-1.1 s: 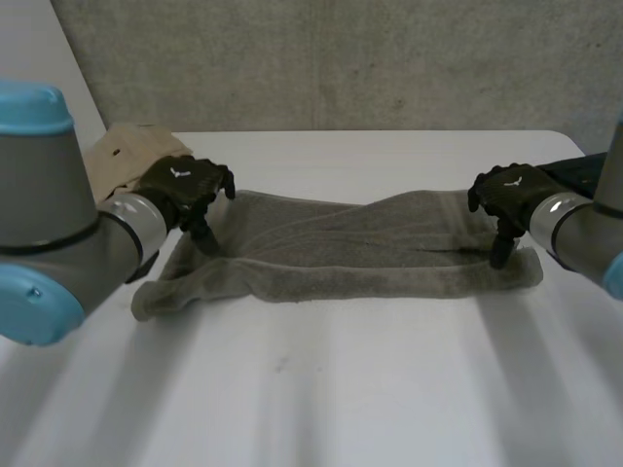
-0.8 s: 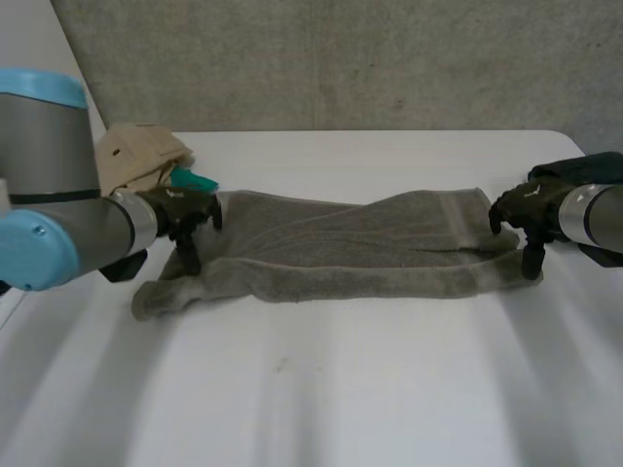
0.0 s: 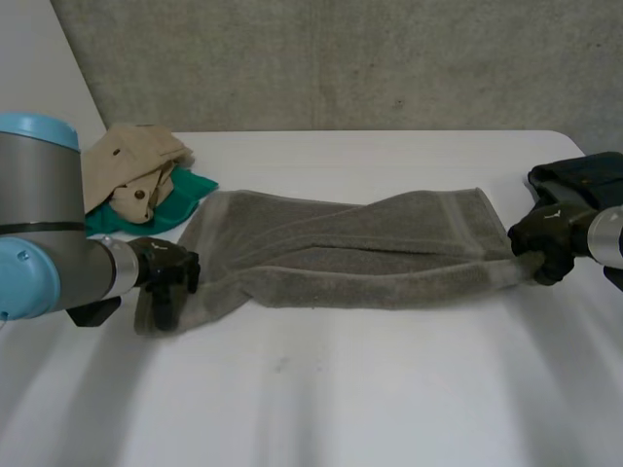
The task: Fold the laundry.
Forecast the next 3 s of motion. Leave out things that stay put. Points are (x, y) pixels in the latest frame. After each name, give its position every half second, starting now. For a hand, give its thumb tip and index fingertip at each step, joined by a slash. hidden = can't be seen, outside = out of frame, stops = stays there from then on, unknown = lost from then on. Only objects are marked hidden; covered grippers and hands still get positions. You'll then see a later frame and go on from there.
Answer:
gray towel: (334, 254) (334, 254) (333, 254) (353, 173) (369, 125) (365, 204) (361, 283)
left robot hand: (165, 327)/(192, 291) (163, 302)/(181, 260) (148, 286)/(158, 268) outside outside outside (124, 306)/(141, 286)
right robot hand: (539, 278)/(517, 254) (534, 276)/(516, 252) (544, 270)/(527, 246) outside outside outside (588, 310)/(561, 281)

